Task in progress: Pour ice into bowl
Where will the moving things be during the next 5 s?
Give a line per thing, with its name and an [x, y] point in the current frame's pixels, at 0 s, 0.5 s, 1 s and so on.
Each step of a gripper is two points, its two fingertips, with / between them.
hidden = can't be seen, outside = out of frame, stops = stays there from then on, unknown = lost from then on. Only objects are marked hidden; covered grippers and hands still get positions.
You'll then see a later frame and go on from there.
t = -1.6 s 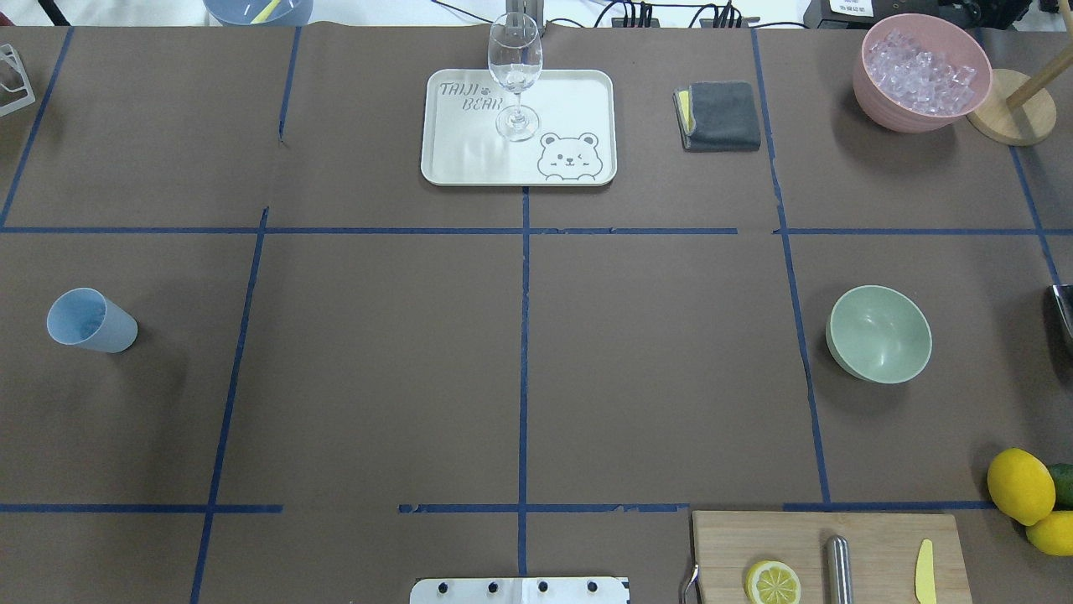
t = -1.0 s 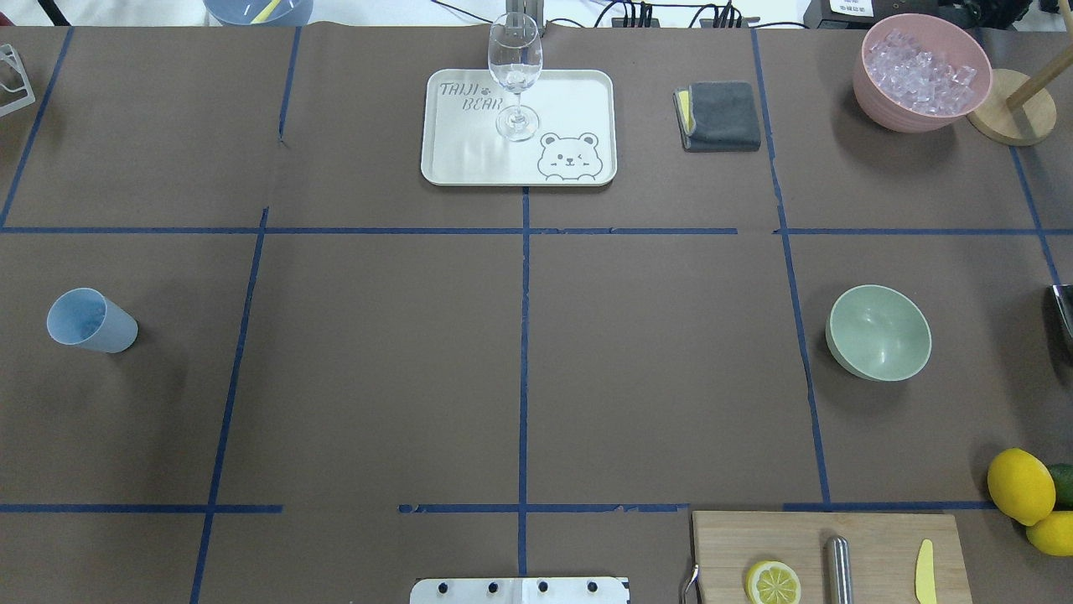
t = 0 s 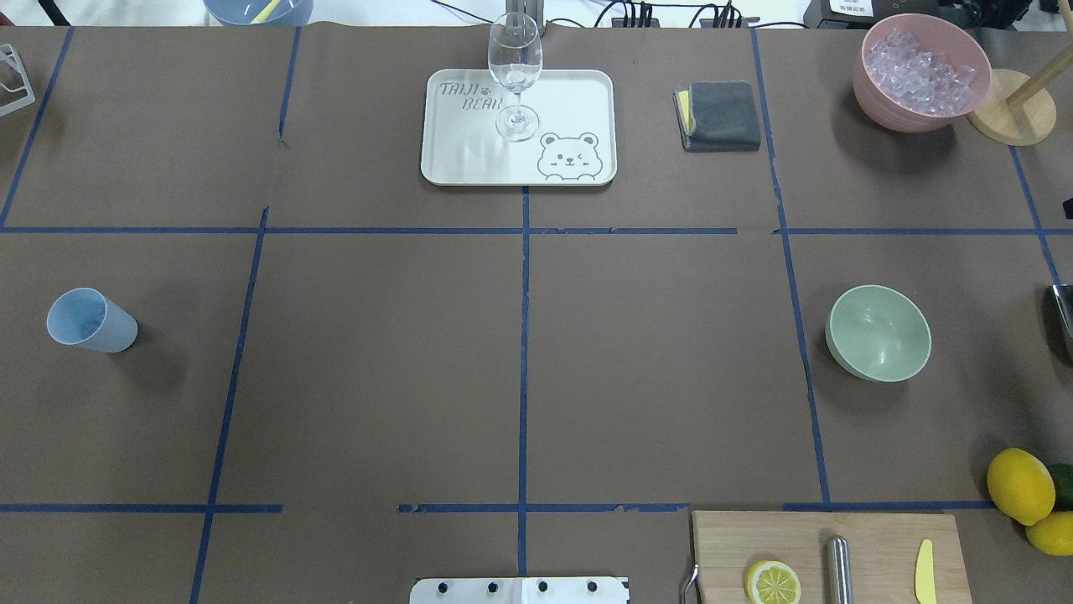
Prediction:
green bowl: [878, 334] [878, 334] [878, 334] [878, 334] [878, 334] [870, 345] [829, 312] [690, 294] [541, 311] [443, 315] [396, 336]
robot's left gripper: outside outside outside outside outside outside outside/[6, 270] outside/[54, 309] [15, 344]/[83, 341] [51, 349]/[116, 346] [62, 340]/[127, 337]
robot's right gripper: [1063, 216]/outside [946, 275]/[1002, 287] [891, 321]/[949, 329] [885, 344]/[940, 350] [898, 351]/[931, 354] [912, 356]/[914, 356] [888, 339]/[891, 339] [731, 311]/[734, 312] [587, 332]/[590, 333] [490, 329]/[493, 330] [445, 351]/[448, 352]

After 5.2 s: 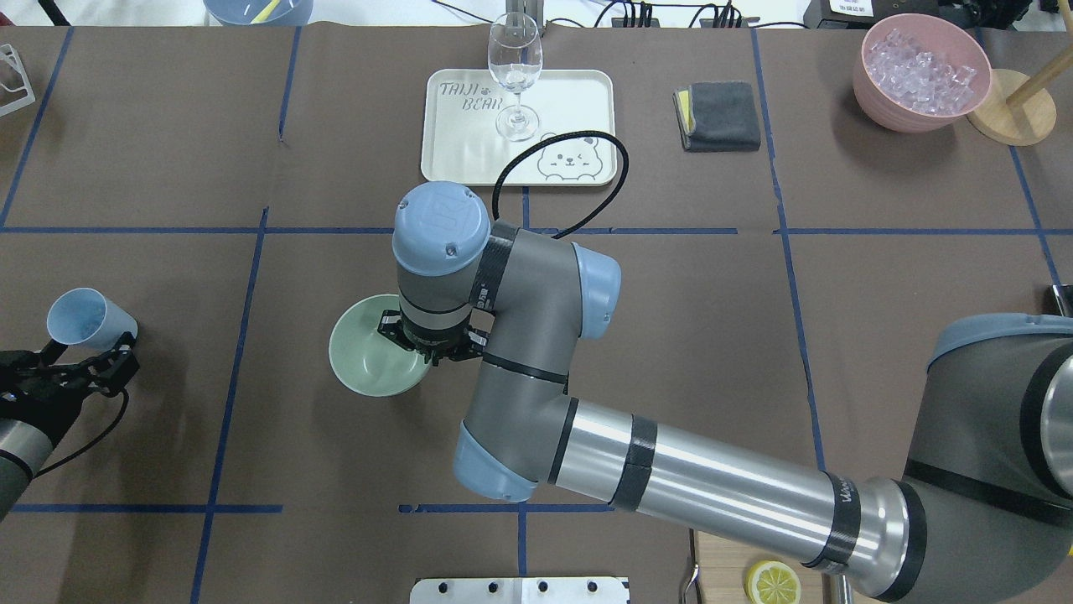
light blue cup: [92, 320] [92, 320] [91, 320] [95, 310] [101, 276] [105, 224] [182, 216] [262, 220] [278, 255] [294, 290] [288, 299]
robot's left gripper: [65, 339]/[130, 336] [71, 338]/[135, 335] [75, 337]/[138, 334] [68, 311]/[131, 306] [90, 276]/[144, 273] [85, 213]/[137, 216] [148, 187]/[199, 190] [254, 214]/[304, 223] [269, 252]/[321, 265] [277, 267]/[321, 290] [279, 265]/[305, 291]
robot's right gripper: [432, 358]/[436, 358] [425, 372]/[428, 373] [413, 361]/[425, 364] [384, 339]/[440, 351] [402, 306]/[467, 323] [504, 266]/[571, 286] [577, 275]/[643, 291] [595, 279]/[660, 294] [614, 287]/[679, 301] stops

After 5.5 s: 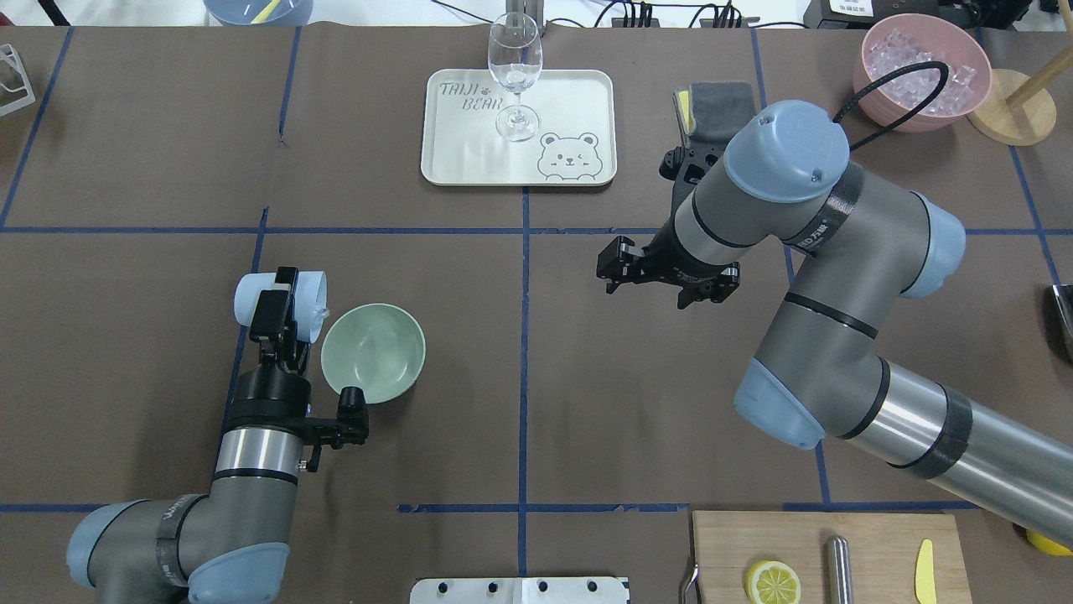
light blue cup: [282, 302] [277, 300] [280, 299] [283, 297] [280, 305] [265, 312] [163, 296] [90, 291] [54, 294] [22, 266] [36, 276]
small batch of ice cubes: [320, 312] [360, 345] [370, 352] [379, 360] stops
robot's left gripper: [290, 268]/[300, 295] [293, 267]/[291, 292] [293, 267]/[291, 292] [295, 262]/[299, 290] [307, 268]/[316, 304] [256, 276]/[282, 316] [150, 265]/[194, 300] [74, 272]/[126, 299] [59, 290]/[106, 303] [10, 256]/[59, 260] [43, 274]/[89, 273]
robot's right gripper: [611, 288]/[676, 301] [611, 287]/[677, 300] [611, 286]/[676, 300] [611, 287]/[676, 300] [609, 287]/[674, 302] [601, 289]/[666, 304] [583, 295]/[649, 312] [562, 302]/[628, 321] [547, 310]/[613, 329] [538, 316]/[605, 335] [534, 318]/[601, 338]

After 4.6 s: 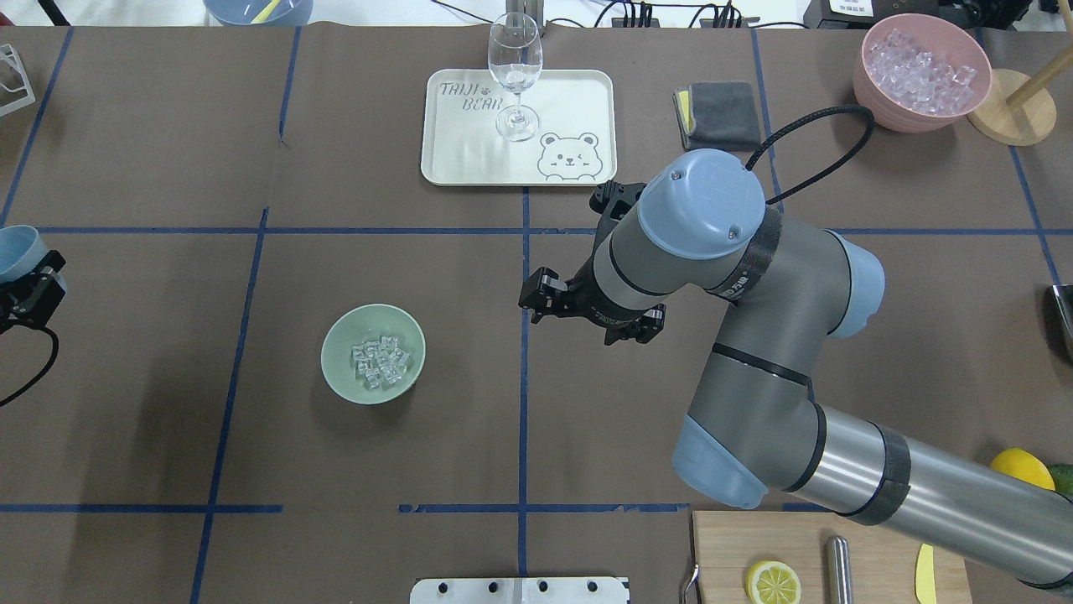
light blue cup: [17, 258] [40, 280] [63, 302] [72, 306] [75, 308] [78, 310] [86, 319] [91, 323] [92, 329] stops
robot's left gripper: [10, 254]/[59, 257] [47, 279]/[93, 278] [56, 289]/[103, 289] [64, 293]/[110, 293] [68, 296]/[114, 296] [71, 298]/[116, 298] [59, 304]/[123, 305] [63, 306]/[126, 308] [56, 303]/[121, 307] [58, 295]/[123, 302] [37, 241]/[107, 256]
robot's right gripper: [537, 317]/[603, 337] [534, 318]/[601, 339] [533, 318]/[600, 339] [528, 318]/[595, 339] [513, 326]/[580, 346] [482, 333]/[548, 353] [420, 323]/[486, 342] [395, 325]/[458, 342] [388, 347]/[450, 362] [394, 366]/[443, 376] [406, 364]/[410, 365]

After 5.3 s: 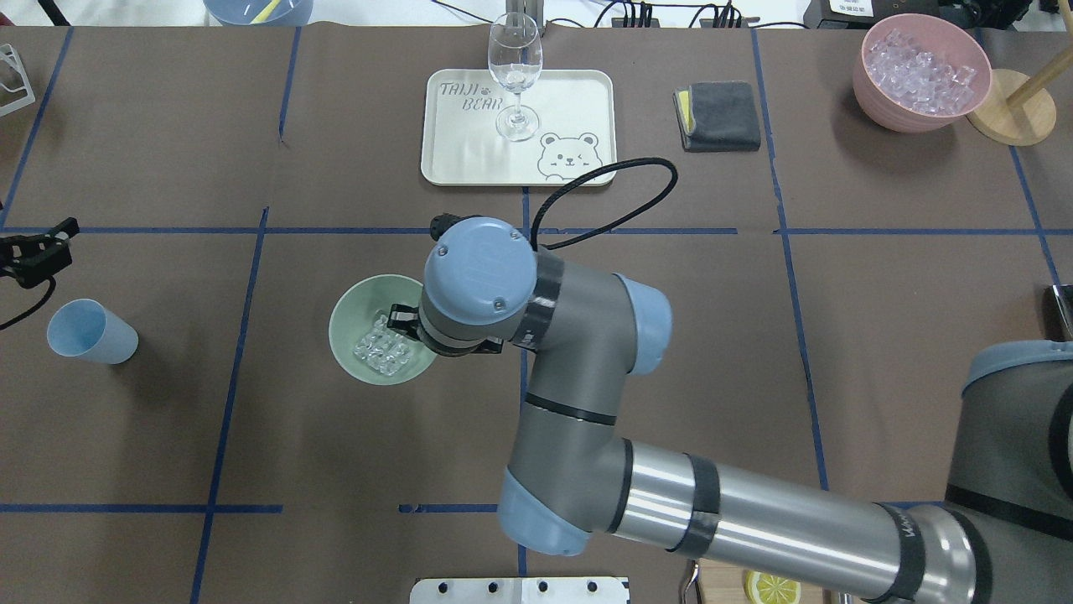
green bowl: [384, 329] [549, 287] [741, 260] [887, 306] [936, 330] stops
small batch of ice cubes: [384, 347] [543, 307] [726, 280] [865, 321] [916, 342] stops
robot's left gripper: [1, 198]/[74, 221] outside/[21, 184] outside outside outside outside outside outside outside outside outside
robot's right gripper: [439, 342]/[442, 343] [600, 292]/[603, 292] [789, 266]/[793, 266] [934, 310]/[938, 310] [976, 333]/[991, 334] [1041, 318]/outside outside outside outside outside outside

